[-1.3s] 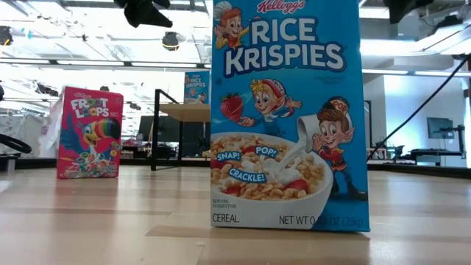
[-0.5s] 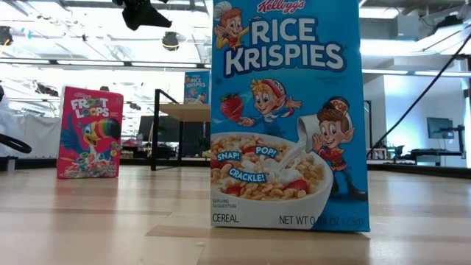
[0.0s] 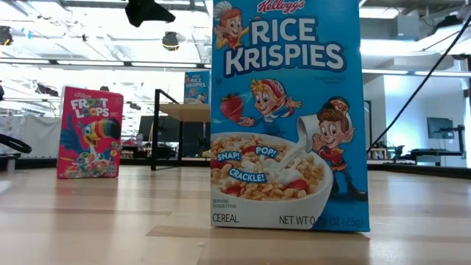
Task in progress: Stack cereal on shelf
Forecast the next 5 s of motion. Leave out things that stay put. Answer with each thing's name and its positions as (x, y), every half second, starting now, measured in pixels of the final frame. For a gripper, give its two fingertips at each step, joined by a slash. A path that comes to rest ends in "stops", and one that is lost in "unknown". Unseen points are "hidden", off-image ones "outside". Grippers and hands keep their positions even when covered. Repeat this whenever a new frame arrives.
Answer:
robot's left gripper: (176, 18)/outside (175, 18)/outside (175, 19)/outside (175, 19)/outside (174, 24)/(177, 3) (174, 24)/(177, 2) (173, 25)/(177, 3) (179, 18)/outside (196, 24)/outside (229, 29)/(228, 1) (251, 33)/(249, 2)
robot's right gripper: outside outside outside outside outside outside (358, 37)/(360, 57) (300, 17)/(302, 35) (287, 2)/(286, 20) outside/(286, 16) outside/(284, 13)

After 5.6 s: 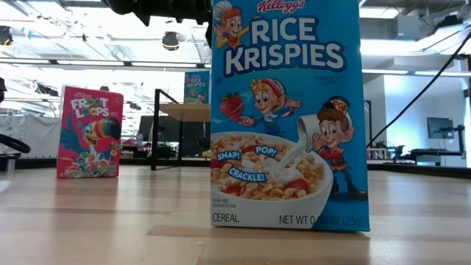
robot's left gripper: (256, 23)/outside (257, 20)/outside (255, 29)/outside (254, 21)/outside (254, 18)/(252, 0) (254, 19)/(252, 1) (249, 19)/(247, 2) (237, 24)/(238, 11) (228, 30)/(229, 19) (237, 53)/(239, 43) (245, 75)/(250, 69)
robot's right gripper: outside/(284, 14) (284, 1)/(281, 20) outside/(280, 15) outside/(276, 12) outside/(276, 12) outside/(279, 18) outside outside outside outside outside

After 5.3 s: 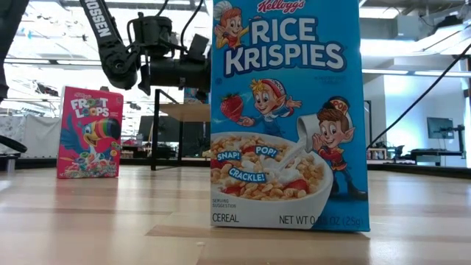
robot's left gripper: (242, 80)/(247, 74) (241, 82)/(246, 76) (241, 83)/(246, 76) (242, 84)/(246, 77) (240, 89)/(246, 80) (241, 87)/(247, 79) (242, 93)/(249, 85) (246, 98)/(256, 89) (238, 91)/(249, 83) (229, 95)/(240, 87) (216, 85)/(228, 79)

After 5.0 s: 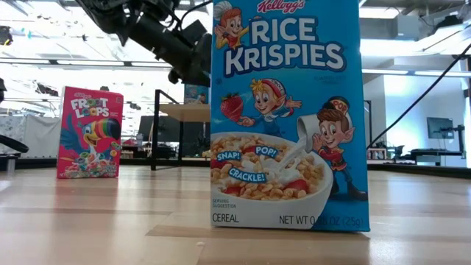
robot's left gripper: (216, 85)/(228, 79) (197, 72)/(207, 65) (189, 26)/(191, 5) (172, 3)/outside (137, 39)/(141, 16) (129, 63)/(135, 45) (127, 74)/(131, 57) (126, 80)/(132, 64) (117, 87)/(124, 74) (102, 88)/(109, 77) (96, 89)/(104, 79)

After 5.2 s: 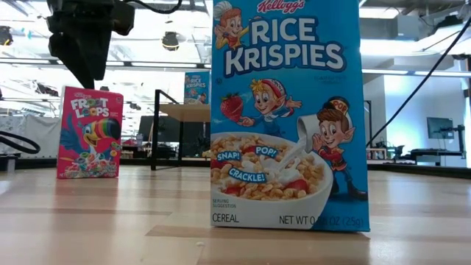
red Froot Loops box: (91, 132) (91, 132) (91, 132) (91, 132) (119, 98) (171, 46) (219, 0) hidden hidden hidden hidden
robot's left gripper: (95, 88)/(102, 78) (93, 105)/(97, 102) (95, 108)/(96, 106) (97, 108)/(97, 106) (120, 79)/(118, 72) (167, 34)/(164, 23) outside outside outside outside outside

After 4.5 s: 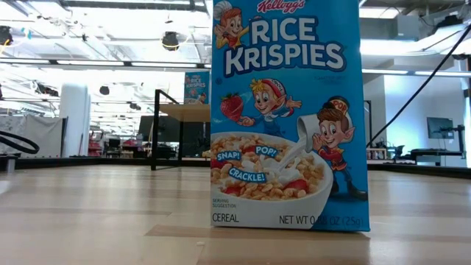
robot's right gripper: outside outside outside outside outside outside outside (333, 22)/(334, 31) (326, 41)/(331, 50) (315, 58)/(323, 63) (301, 72)/(311, 75)

